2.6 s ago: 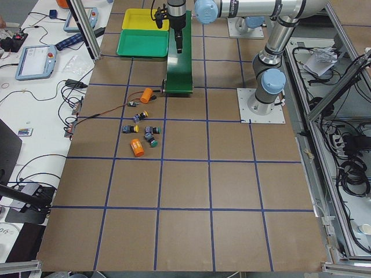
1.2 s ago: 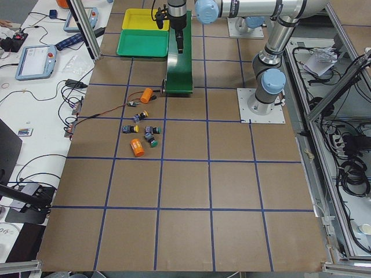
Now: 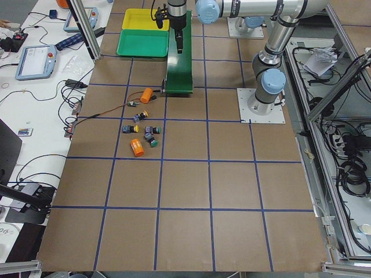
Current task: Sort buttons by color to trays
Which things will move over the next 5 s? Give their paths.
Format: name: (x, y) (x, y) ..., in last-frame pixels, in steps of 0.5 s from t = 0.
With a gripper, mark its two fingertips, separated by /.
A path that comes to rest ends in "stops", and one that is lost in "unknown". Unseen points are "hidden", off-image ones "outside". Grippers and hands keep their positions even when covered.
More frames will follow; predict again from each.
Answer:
robot's left gripper: (180, 54)/(178, 42) (180, 54)/(178, 42) (173, 64)/(170, 52) (165, 94)/(158, 81) (155, 123)/(148, 110) (141, 141)/(135, 127) (139, 149)/(134, 136) (138, 152)/(133, 138) stops

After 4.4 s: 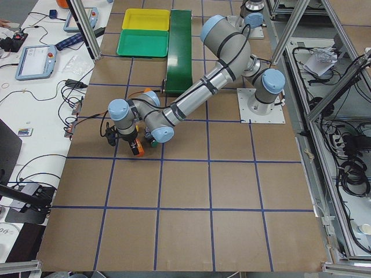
orange cylinder with white print: (137, 148) (136, 146) (136, 143) (137, 131) (142, 90) (158, 81) (172, 78) (175, 80) (176, 78) (178, 77) (179, 76)
robot's left gripper: (137, 154)/(133, 140) (138, 154)/(134, 141) (137, 154)/(133, 141) (133, 143)/(131, 130) (138, 96)/(140, 84) (160, 86)/(162, 74) (171, 83)/(173, 72) (173, 86)/(176, 75) (175, 85)/(178, 74) (172, 80)/(175, 69) (153, 80)/(157, 69)

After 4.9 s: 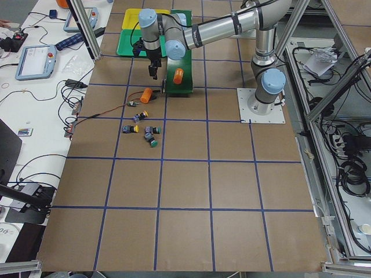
orange cylinder with white print: (179, 76) (179, 74) (179, 72) (179, 70) (179, 67) hidden hidden hidden hidden hidden hidden
plain orange cylinder: (146, 95) (146, 95) (146, 95) (146, 95) (146, 95) (146, 95) (146, 94) (146, 94) (155, 88) (165, 82) (174, 77)
robot's left gripper: (155, 80)/(159, 68) (142, 88)/(147, 78) (134, 93)/(138, 82) (136, 99)/(139, 87) (139, 99)/(142, 88) (141, 100)/(145, 88) (142, 101)/(147, 90) (142, 99)/(146, 88) (142, 94)/(146, 83) (158, 82)/(160, 70) (172, 83)/(173, 71)
robot's right gripper: outside outside outside (177, 4)/outside (179, 11)/(172, 7) (182, 12)/(172, 9) (182, 9)/(171, 8) (186, 10)/(175, 9) (188, 13)/(176, 12) (187, 16)/(175, 16) (186, 19)/(174, 18)

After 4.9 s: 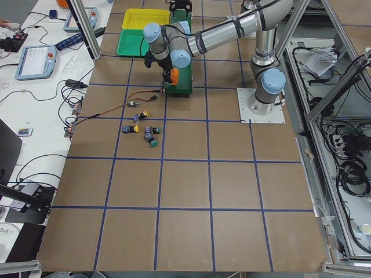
orange cylinder with white print: hidden hidden hidden hidden hidden (179, 44) (179, 42) (179, 40) (180, 38) (180, 36) hidden
plain orange cylinder: (174, 76) (176, 78) (178, 79) hidden hidden hidden hidden hidden hidden (179, 62) hidden
yellow push button: (140, 116) (140, 116) (140, 116) (140, 116) (140, 116) (140, 116) (140, 116) (140, 116) (140, 116) (140, 116) (148, 97)
robot's left gripper: (171, 83)/(172, 71) (175, 85)/(176, 74) (175, 84)/(176, 72) (167, 77)/(168, 64) (153, 84)/(154, 71) (147, 103)/(146, 90) (139, 114)/(138, 100) (139, 120)/(137, 107) (141, 123)/(137, 111) (140, 121)/(138, 115) (140, 108)/(139, 103)

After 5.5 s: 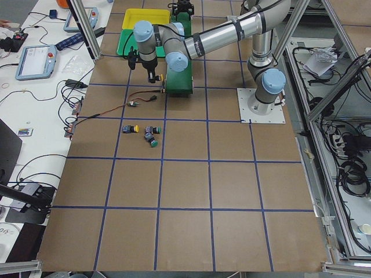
orange cylinder with white print: hidden (180, 30) (180, 28) (180, 26) (180, 25) (180, 23) (180, 21) (181, 20) (181, 18) stops
plain orange cylinder: hidden (179, 56) (179, 54) (179, 52) (179, 50) (179, 48) hidden (179, 42) (179, 41) (180, 39) (180, 38)
yellow push button: (156, 78) (172, 79) (174, 81) (174, 81) (174, 81) (174, 80) (174, 78) hidden hidden hidden hidden
robot's left gripper: (153, 83)/(153, 78) (171, 82)/(171, 78) (173, 85)/(173, 80) (172, 87)/(172, 82) (172, 88)/(173, 78) (171, 82)/(172, 69) (161, 100)/(164, 86) (155, 115)/(158, 102) (154, 119)/(157, 106) (155, 121)/(158, 107) (153, 123)/(156, 109)

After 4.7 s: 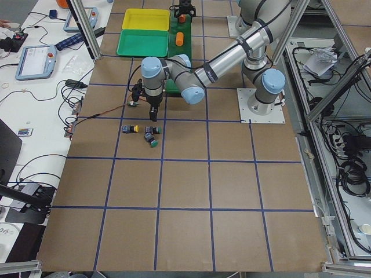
orange cylinder with white print: (182, 17) (182, 16) (182, 14) (183, 13) hidden hidden hidden (190, 8) stops
plain orange cylinder: (180, 39) (180, 37) (180, 35) (180, 34) (180, 32) (181, 32) (182, 33) (182, 34) (182, 33) (181, 32) (181, 30)
yellow push button: hidden hidden hidden (175, 63) (176, 61) (176, 59) (176, 57) (176, 55) hidden hidden hidden
yellow push button: (130, 129) (130, 129) (130, 129) (130, 129) (130, 129) (130, 127) (128, 126) (129, 119) (139, 106) (153, 94) (166, 85)
robot's left gripper: (155, 121)/(157, 107) (151, 124)/(154, 111) (145, 128)/(148, 114) (138, 132)/(141, 118) (131, 135)/(134, 121) (130, 135)/(133, 122) (131, 133)/(132, 127) (129, 125)/(131, 119) (138, 110)/(140, 104) (158, 96)/(158, 90) (170, 86)/(170, 81)
robot's right gripper: (191, 23)/(179, 24) (191, 23)/(179, 24) (191, 23)/(179, 23) (190, 24)/(179, 24) (190, 26)/(178, 26) (189, 29)/(177, 28) (189, 30)/(177, 29) stops

